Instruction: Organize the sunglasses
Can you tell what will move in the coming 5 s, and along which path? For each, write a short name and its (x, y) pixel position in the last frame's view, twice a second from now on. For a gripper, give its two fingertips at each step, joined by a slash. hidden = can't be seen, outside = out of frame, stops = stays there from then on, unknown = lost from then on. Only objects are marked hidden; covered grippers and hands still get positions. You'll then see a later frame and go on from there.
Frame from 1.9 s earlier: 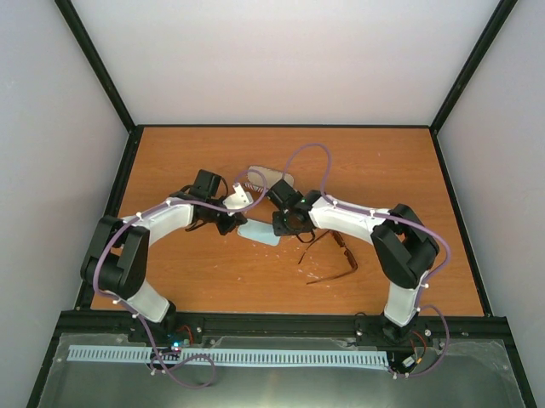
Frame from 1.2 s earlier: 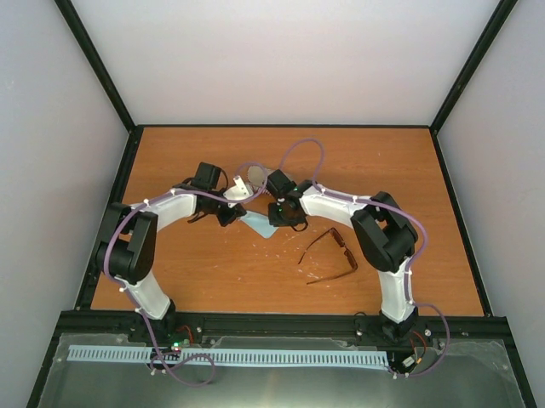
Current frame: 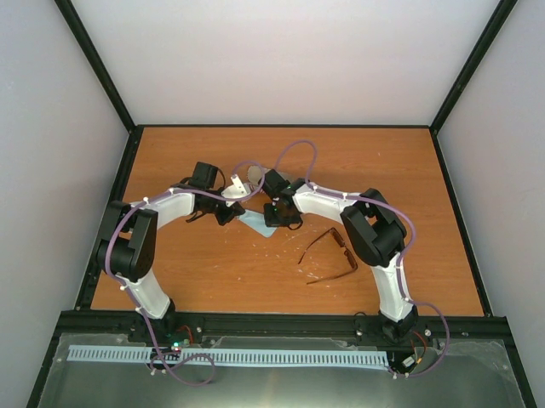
light blue cleaning cloth: (258, 223) (260, 215) (263, 202) (267, 186) (270, 180) stops
left gripper: (244, 212)/(245, 211) (245, 204)/(246, 202) (247, 194)/(248, 193) (249, 177)/(249, 176) (251, 171)/(252, 169) (254, 170)/(255, 168) (256, 173)/(257, 171) (257, 175)/(258, 173) (256, 178)/(257, 176) (255, 180)/(256, 179) (254, 183)/(255, 181)
right gripper: (267, 224)/(267, 221) (269, 217)/(269, 215) (271, 205)/(271, 202) (272, 184)/(272, 182) (276, 179)/(276, 176) (277, 180)/(277, 178) (279, 179)/(279, 175) (285, 182)/(287, 178) (293, 189)/(297, 185) (301, 196)/(308, 193) (309, 203)/(318, 201)

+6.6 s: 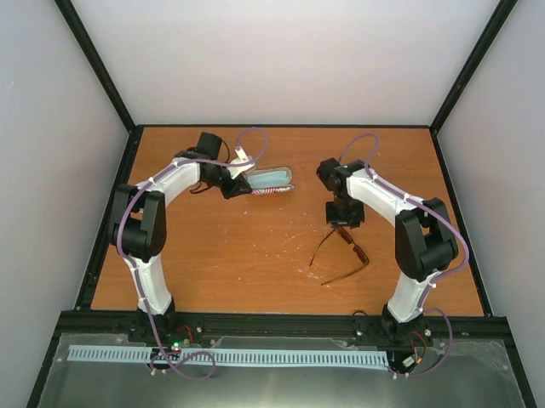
brown sunglasses: (342, 253) (344, 253) (347, 253) (346, 259) (345, 257) (342, 257) (331, 238) (313, 208) (300, 203) (297, 191) (295, 176)
left gripper: (251, 192)/(252, 190) (251, 192)/(252, 190) (251, 192)/(252, 190) (251, 192)/(252, 190) (251, 191)/(252, 190) (251, 192)/(252, 190) (255, 186)/(256, 183) (269, 165)/(267, 158) (283, 150)/(282, 143) (300, 165)/(299, 159) (305, 181)/(305, 177)
right gripper: (334, 226)/(353, 226) (338, 234)/(355, 233) (342, 242)/(357, 241) (346, 246)/(357, 244) (348, 244)/(357, 242) (349, 249)/(357, 246) (345, 235)/(348, 233) (327, 208)/(327, 205) (309, 204)/(309, 202) (306, 193)/(306, 190) (303, 177)/(303, 174)

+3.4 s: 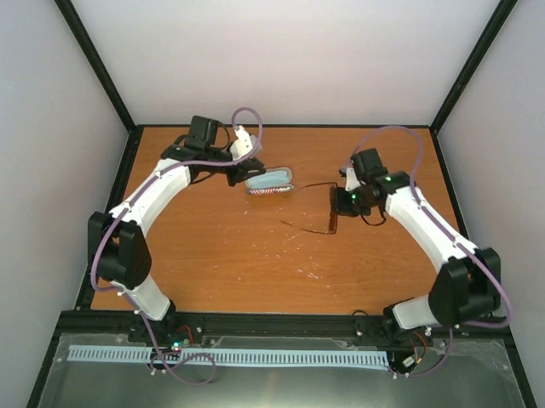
brown sunglasses: (318, 209) (301, 205) (298, 196) (295, 180) (297, 170) (306, 177) (297, 160) (296, 171) (293, 172) (291, 172) (288, 173)
left gripper: (266, 173)/(264, 165) (277, 147)/(275, 140) (298, 159)/(297, 153) (304, 178)/(304, 173) (303, 180)/(303, 176) (277, 133)/(277, 130) (273, 199)/(273, 197) (281, 202)/(281, 200) (279, 203)/(279, 201) (276, 204)/(276, 202) (271, 208)/(271, 205)
right gripper: (334, 209)/(334, 206) (309, 207)/(309, 204) (307, 197)/(307, 195) (304, 181)/(304, 178) (304, 170)/(304, 168) (314, 176)/(314, 173) (304, 159)/(304, 156) (301, 171)/(301, 168) (299, 172)/(299, 169) (297, 172)/(297, 169) (293, 173)/(293, 170)

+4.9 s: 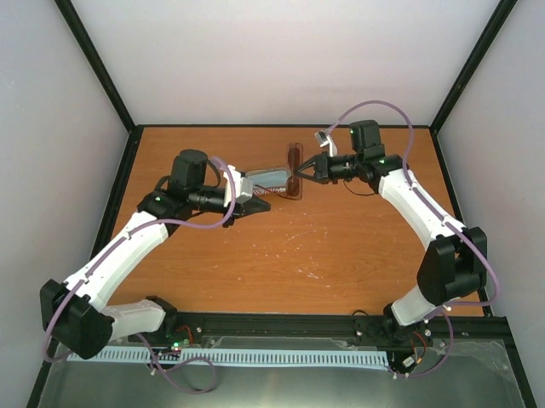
brown sunglasses: (288, 173) (287, 170) (284, 171) (282, 176) (286, 168) (289, 158) (287, 161) (285, 163) (283, 166) (282, 168) (280, 171)
left gripper: (271, 208)/(271, 206) (270, 207)/(270, 204) (275, 198)/(274, 194) (281, 192)/(280, 188) (263, 173)/(263, 170) (239, 154)/(239, 151) (234, 153)/(234, 150) (229, 152)/(229, 150) (225, 152)/(225, 149) (220, 151)/(220, 149) (215, 151)/(215, 148)
right gripper: (294, 173)/(294, 171) (291, 170)/(291, 167) (286, 171)/(286, 168) (284, 177)/(284, 174) (287, 170)/(287, 167) (291, 160)/(291, 156) (289, 162)/(289, 159) (287, 164)/(287, 161) (285, 167)/(285, 164) (283, 169)/(283, 166) (281, 172)/(281, 169)

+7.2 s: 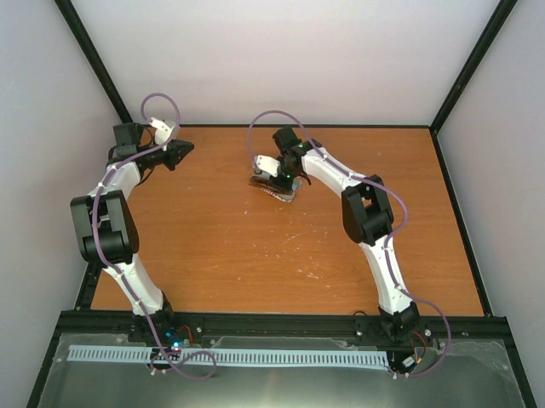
light blue cleaning cloth: (275, 184) (277, 185) (280, 185) (282, 185) (284, 185) stops
striped glasses case: (277, 184) (279, 184) (281, 184) (283, 184) (285, 184) stops
brown sunglasses: (272, 182) (274, 181) (276, 180) (279, 178) (281, 177) (283, 176) (285, 175) stops
right gripper: (273, 182)/(273, 179) (276, 180)/(275, 178) (278, 179)/(277, 176) (280, 177)/(279, 175) (283, 176)/(281, 173) (285, 174)/(283, 172) (288, 173)/(286, 170) stops

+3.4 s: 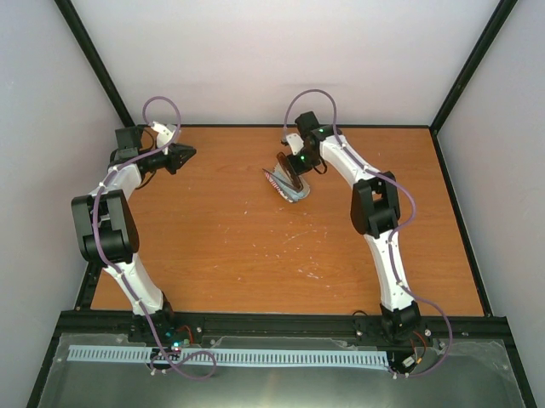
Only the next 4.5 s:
brown sunglasses: (287, 173) (287, 175) (288, 176) (288, 176) (284, 168) (274, 154) (267, 155) (262, 170) (274, 171) (290, 160)
left gripper: (196, 152)/(196, 150) (196, 152)/(196, 150) (196, 152)/(196, 150) (196, 152)/(196, 150) (209, 154)/(209, 152) (242, 160)/(242, 157) (255, 167)/(255, 164) (258, 160)/(258, 156) (254, 159)/(255, 149) (227, 143)/(223, 133)
right gripper: (290, 172)/(289, 169) (291, 173)/(289, 170) (291, 174)/(289, 172) (293, 174)/(291, 172) (288, 167)/(286, 164) (276, 154)/(275, 152) (271, 155)/(270, 152) (262, 171)/(261, 169) (275, 172)/(274, 169) (292, 161)/(290, 158)

